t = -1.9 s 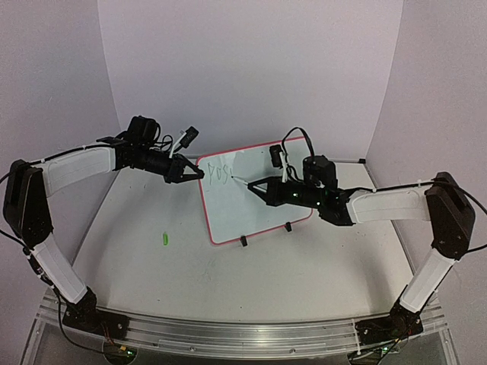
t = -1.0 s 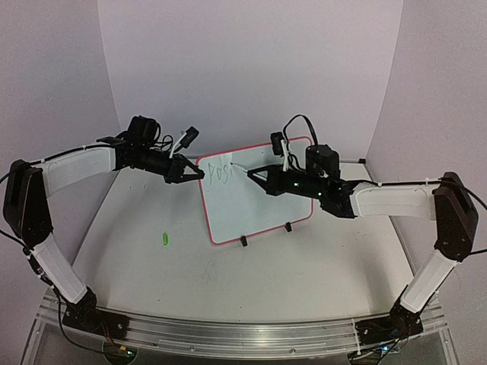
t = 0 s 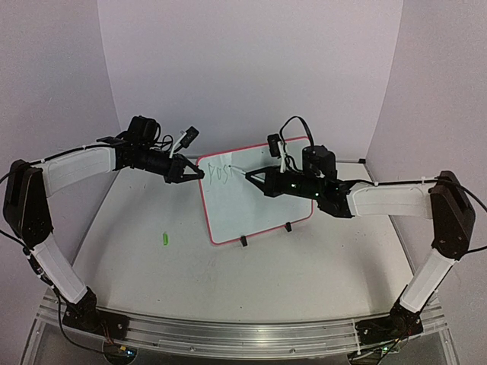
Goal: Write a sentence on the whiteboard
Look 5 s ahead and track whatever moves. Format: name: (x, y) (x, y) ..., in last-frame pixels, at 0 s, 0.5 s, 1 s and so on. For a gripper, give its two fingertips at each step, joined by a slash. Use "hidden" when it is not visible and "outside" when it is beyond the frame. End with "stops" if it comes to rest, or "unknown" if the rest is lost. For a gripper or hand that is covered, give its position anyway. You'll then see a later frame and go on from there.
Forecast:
white marker pen: (247, 174) (250, 174) (256, 175) (254, 180) (253, 178) (256, 178) (259, 175) (254, 174) (254, 176) (255, 182) (258, 180)
right gripper: (246, 173)/(245, 176) (249, 173)/(248, 177) (255, 174)/(254, 178) (254, 178)/(253, 182) (252, 177)/(252, 181) (255, 176)/(254, 180) (258, 174)/(256, 178) (253, 173)/(252, 177) (253, 176)/(252, 179) (254, 181)/(253, 185) (257, 179)/(256, 183)

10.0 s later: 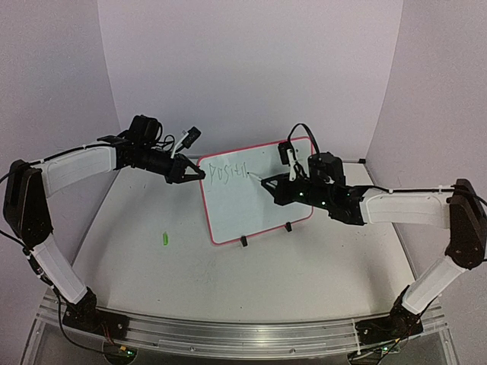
white marker pen: (263, 180) (263, 176) (263, 174) (272, 168) (274, 173) (268, 172) (266, 174) (267, 173) stops
right gripper: (262, 180)/(261, 184) (262, 176)/(261, 180) (262, 174)/(262, 177) (272, 168)/(270, 171) (273, 172)/(272, 176) (268, 171)/(267, 175) stops

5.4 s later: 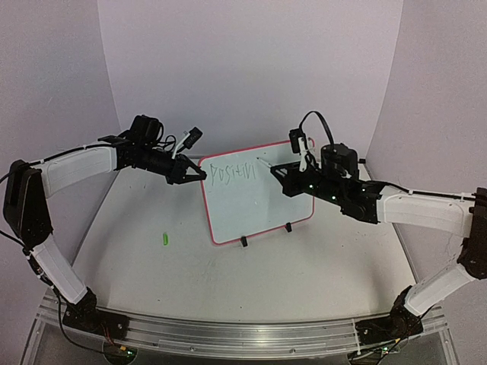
white marker pen: (272, 167) (269, 174) (269, 176) (273, 172) (272, 170) (270, 170) (272, 174) (273, 182) (277, 180) (277, 175) (275, 174)
right gripper: (271, 167)/(270, 171) (269, 173)/(268, 177) (269, 175)/(268, 179) (273, 171)/(272, 175) (272, 170)/(271, 174) (270, 170)/(269, 174) (272, 174)/(270, 178) (273, 182)/(271, 185) (277, 180)/(275, 183) (277, 175)/(275, 178) (275, 174)/(274, 177)

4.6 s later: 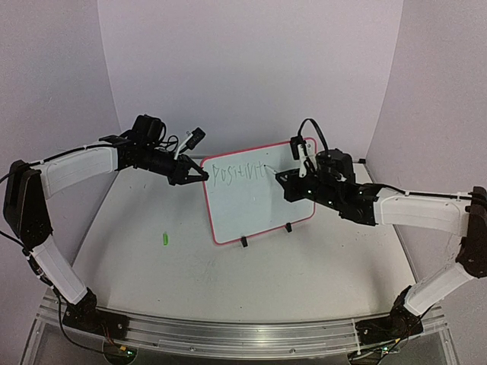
white marker pen: (276, 174) (276, 175) (278, 176) (279, 179) (284, 177) (280, 173) (278, 179) (272, 189) (271, 191) (283, 182) (294, 180)
right gripper: (276, 174)/(275, 177) (276, 175)/(274, 178) (278, 176)/(276, 179) (279, 179)/(278, 182) (284, 177)/(282, 181) (280, 173)/(279, 177) (278, 179)/(276, 183) (272, 189)/(271, 192) (271, 191)/(269, 195) (283, 182)/(282, 186) (294, 180)/(293, 183)

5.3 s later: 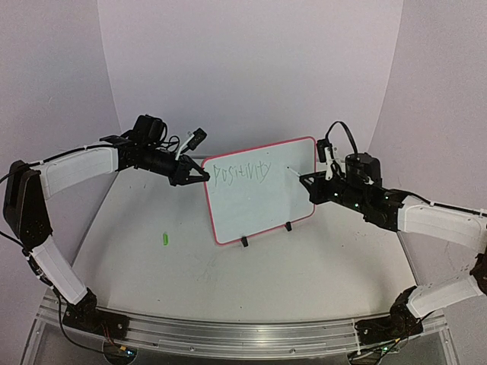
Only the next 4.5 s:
white marker pen: (301, 176) (296, 171) (295, 170) (296, 176) (298, 172) (294, 166) (297, 163) (298, 170) (296, 167) (297, 172)
right gripper: (301, 176)/(299, 179) (296, 170)/(295, 174) (295, 170)/(293, 174) (296, 176)/(294, 179) (298, 171)/(296, 175) (294, 165)/(293, 169) (297, 162)/(295, 166) (298, 169)/(296, 173) (296, 166)/(295, 170) (296, 171)/(294, 175)

